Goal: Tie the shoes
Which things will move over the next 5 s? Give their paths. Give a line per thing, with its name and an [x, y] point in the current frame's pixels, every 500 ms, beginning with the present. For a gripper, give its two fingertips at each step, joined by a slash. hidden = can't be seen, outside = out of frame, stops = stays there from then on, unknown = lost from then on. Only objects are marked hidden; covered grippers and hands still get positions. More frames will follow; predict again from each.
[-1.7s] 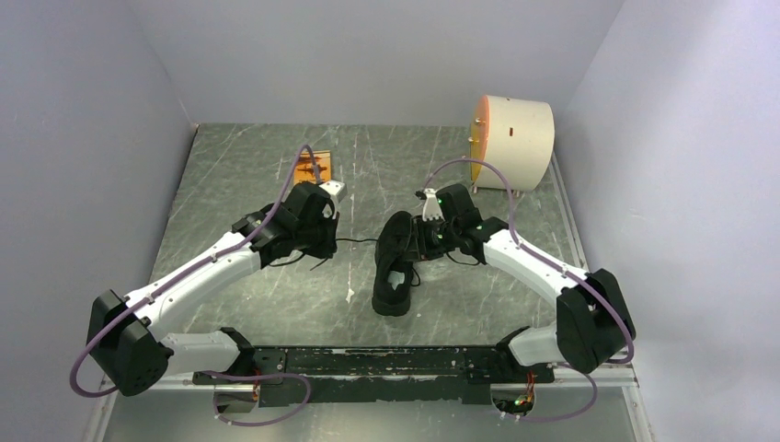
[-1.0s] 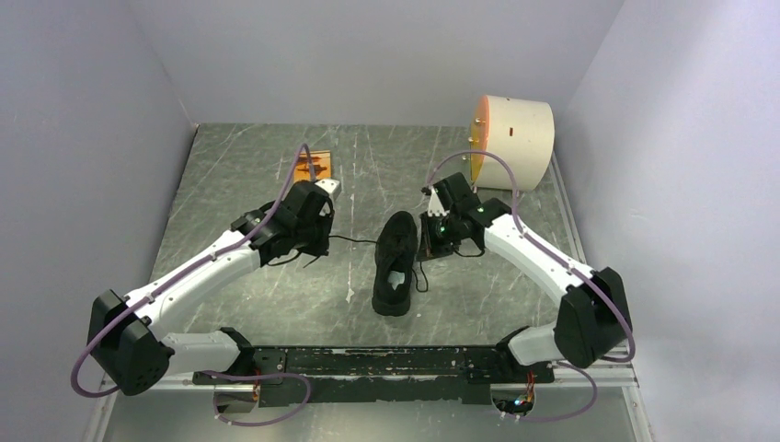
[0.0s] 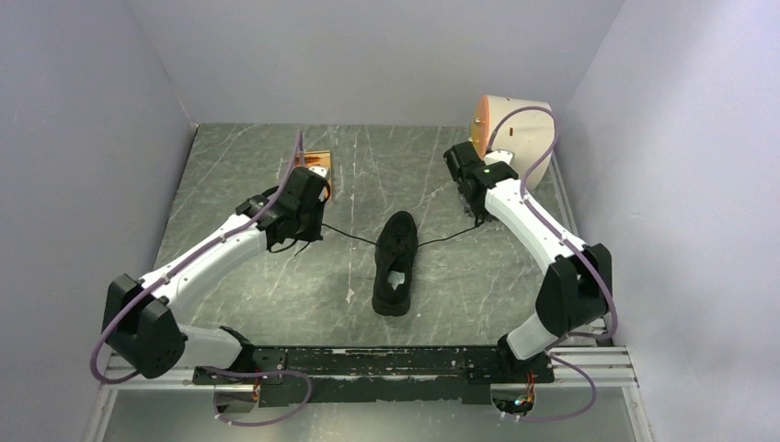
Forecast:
black shoelace: [392, 243] [392, 251] [393, 256] [397, 256] [401, 256] [402, 256] [402, 256] [401, 244] [389, 238] [383, 239] [378, 245]
robot's left gripper: [315, 232]/[315, 232] [287, 254]/[287, 254] [266, 254]/[266, 254] [261, 237]/[294, 233] [352, 247]/[363, 268] [371, 256]/[374, 264] [374, 259]/[375, 262] [385, 228]/[385, 228] [386, 239]/[386, 239] [382, 246]/[382, 246] [393, 233]/[393, 233]
robot's right gripper: [489, 217]/[489, 217] [511, 263]/[511, 263] [503, 264]/[503, 264] [487, 249]/[487, 249] [478, 245]/[478, 245] [479, 242]/[479, 242] [479, 243]/[479, 243] [461, 215]/[461, 215] [363, 194]/[363, 194] [333, 237]/[346, 240] [392, 222]/[408, 218]

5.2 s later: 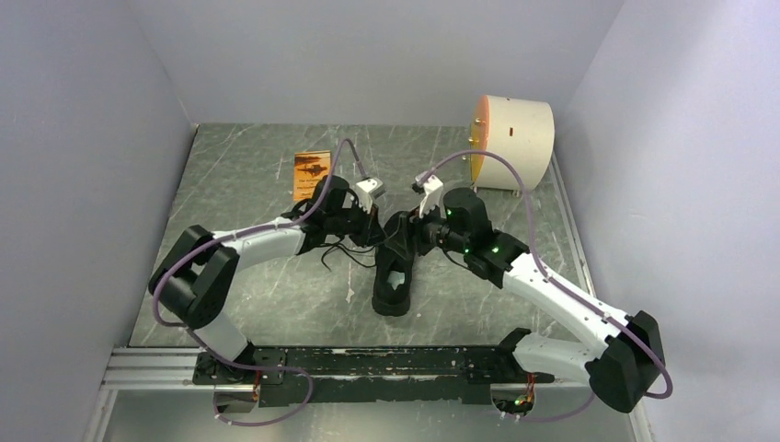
black shoelace: [370, 252] [369, 249] [368, 247] [369, 246] [370, 245] [372, 245] [378, 249] [386, 253] stops
robot's left gripper: [388, 239]/[388, 239] [385, 231]/[385, 231] [381, 232]/[381, 232] [378, 234]/[378, 234] [374, 237]/[374, 237] [372, 238]/[372, 238] [382, 240]/[382, 240] [387, 225]/[387, 225] stops
robot's right gripper: [385, 242]/[400, 231] [371, 255]/[386, 245] [321, 282]/[337, 272] [316, 273]/[333, 263] [320, 264]/[324, 261] [331, 266]/[331, 266] [358, 257]/[358, 257] [438, 284]/[438, 284] [422, 267]/[438, 268] [390, 255]/[397, 251] [388, 265]/[396, 260]

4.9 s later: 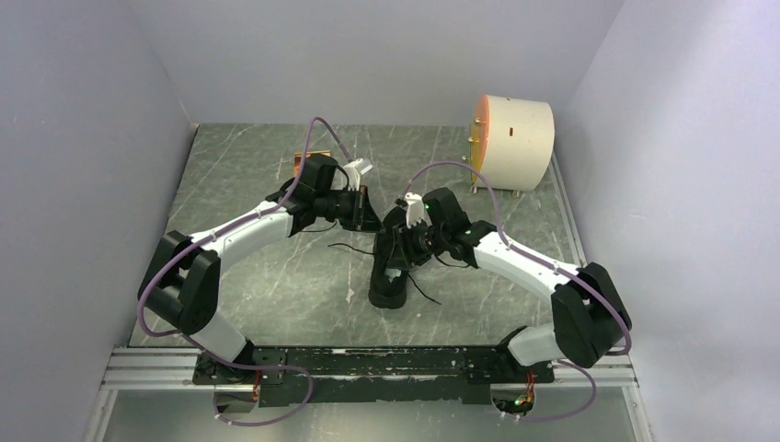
robot's left gripper: [385, 230]/[385, 230] [386, 229]/[386, 229] [388, 242]/[388, 242] [378, 269]/[378, 269] [361, 248]/[373, 256] [385, 233]/[394, 236] [388, 242]/[394, 243] [392, 238]/[392, 238] [392, 238]/[394, 239] [394, 245]/[395, 245] [395, 244]/[395, 244]
robot's right gripper: [389, 265]/[396, 260] [392, 262]/[392, 262] [402, 246]/[402, 246] [405, 246]/[405, 246] [407, 258]/[407, 258] [406, 258]/[406, 258] [406, 257]/[406, 257] [407, 249]/[407, 249] [401, 244]/[401, 244] [399, 242]/[400, 242] [405, 236]/[410, 237]

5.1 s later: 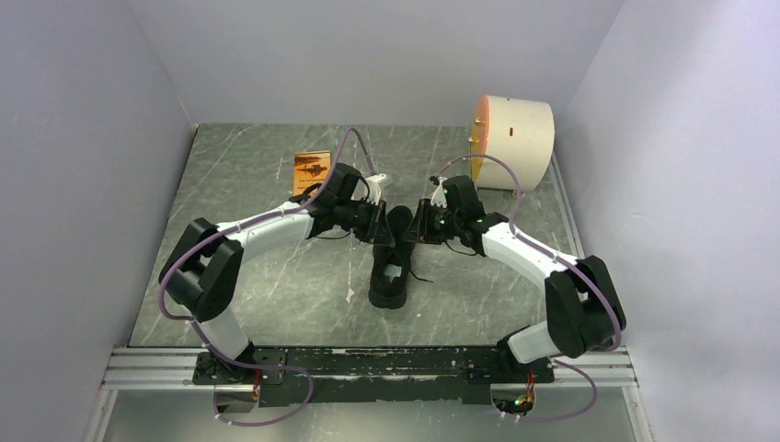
robot's left gripper: [395, 244]/[395, 244] [395, 245]/[395, 245] [395, 245]/[395, 245] [399, 244]/[399, 244] [402, 249]/[402, 249] [399, 248]/[399, 249] [398, 249]/[399, 249] [398, 248]/[398, 249] [398, 248]/[398, 249] [398, 249]/[398, 249] [377, 235]/[388, 241]
robot's right gripper: [403, 238]/[409, 238] [398, 243]/[403, 244] [404, 236]/[404, 236] [399, 240]/[400, 240] [389, 243]/[390, 243] [403, 228]/[417, 227] [408, 243]/[413, 244] [402, 245]/[405, 246] [400, 243]/[404, 244] [395, 245]/[397, 245] [396, 246]/[397, 246]

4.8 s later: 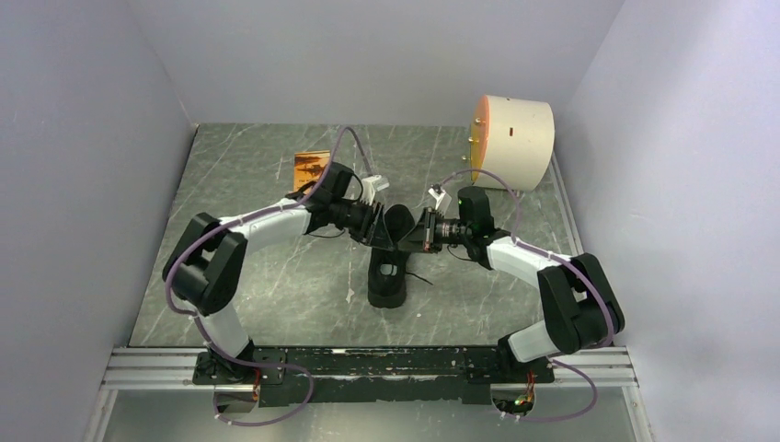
robot's left gripper: [386, 244]/[393, 247] [375, 240]/[390, 247] [379, 259]/[392, 265] [388, 254]/[395, 257] [385, 254]/[385, 254] [364, 248]/[376, 256] [367, 242]/[388, 253] [372, 263]/[382, 267] [377, 272]/[377, 272] [373, 276]/[373, 276] [368, 286]/[368, 286]
robot's right gripper: [396, 246]/[396, 246] [397, 246]/[397, 246] [397, 246]/[397, 246] [397, 246]/[397, 246] [395, 245]/[395, 245] [390, 248]/[391, 248] [391, 247]/[391, 247] [392, 244]/[392, 244] [400, 230]/[400, 230] [415, 224]/[415, 224] [423, 225]/[423, 225]

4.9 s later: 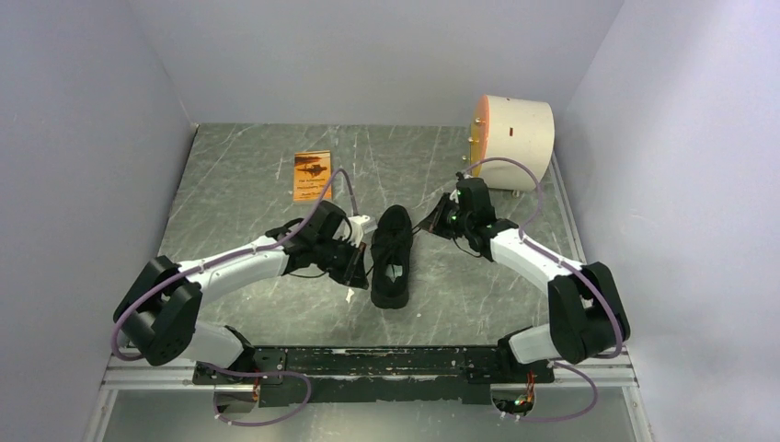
robot's left gripper: [367, 286]/[367, 286] [363, 283]/[363, 283] [360, 273]/[366, 276] [337, 256]/[354, 264] [332, 256]/[349, 264] [330, 257]/[347, 266] [328, 256]/[346, 265] [331, 251]/[348, 259] [360, 254]/[371, 260] [364, 250]/[369, 252] [367, 255]/[371, 258]
robot's right gripper: [421, 224]/[421, 224] [427, 231]/[427, 231] [426, 227]/[431, 228] [406, 236]/[420, 233] [385, 257]/[392, 254] [381, 248]/[381, 248] [355, 259]/[356, 259] [348, 276]/[357, 271] [410, 244]/[426, 233] [401, 249]/[411, 236] [399, 251]/[407, 241]

